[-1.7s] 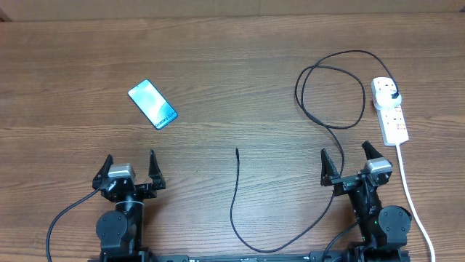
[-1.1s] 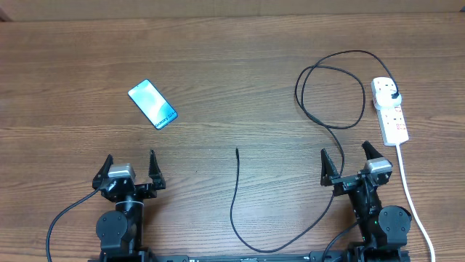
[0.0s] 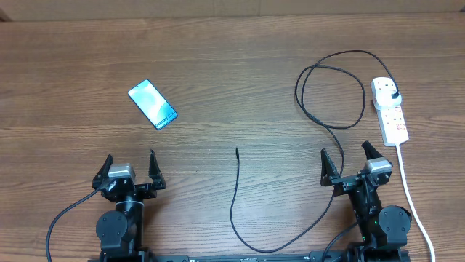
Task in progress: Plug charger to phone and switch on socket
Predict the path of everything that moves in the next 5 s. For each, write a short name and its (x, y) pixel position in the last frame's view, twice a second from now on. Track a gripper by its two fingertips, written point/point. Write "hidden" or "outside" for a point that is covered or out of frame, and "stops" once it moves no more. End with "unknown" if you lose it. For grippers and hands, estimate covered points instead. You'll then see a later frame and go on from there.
robot's left gripper: (113, 157)/(152, 152) (113, 157)/(152, 152) (113, 157)/(152, 152) (113, 157)/(152, 152) (113, 157)/(152, 152) (113, 157)/(152, 152) (113, 157)/(152, 152) (115, 156)/(154, 152) (111, 154)/(152, 152) (105, 155)/(148, 153) (98, 134)/(143, 131)

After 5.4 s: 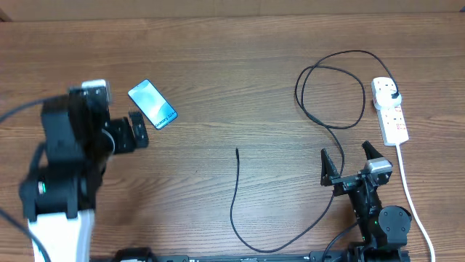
robot's left gripper: (97, 123)/(141, 117) (115, 122)/(155, 117) (121, 123)/(159, 111) (113, 112)/(148, 93) (121, 117)/(151, 97) (128, 120)/(155, 101) (130, 111)/(157, 91) (140, 109)/(167, 90) (141, 114)/(167, 96) stops

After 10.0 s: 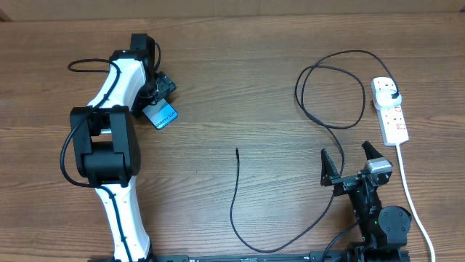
robot's left gripper: (141, 114)/(165, 95) (142, 115)/(166, 96) (142, 116)/(166, 97) (141, 122)/(166, 104) (141, 121)/(167, 104) (141, 121)/(167, 104) (141, 120)/(167, 104) (141, 120)/(167, 103) stops

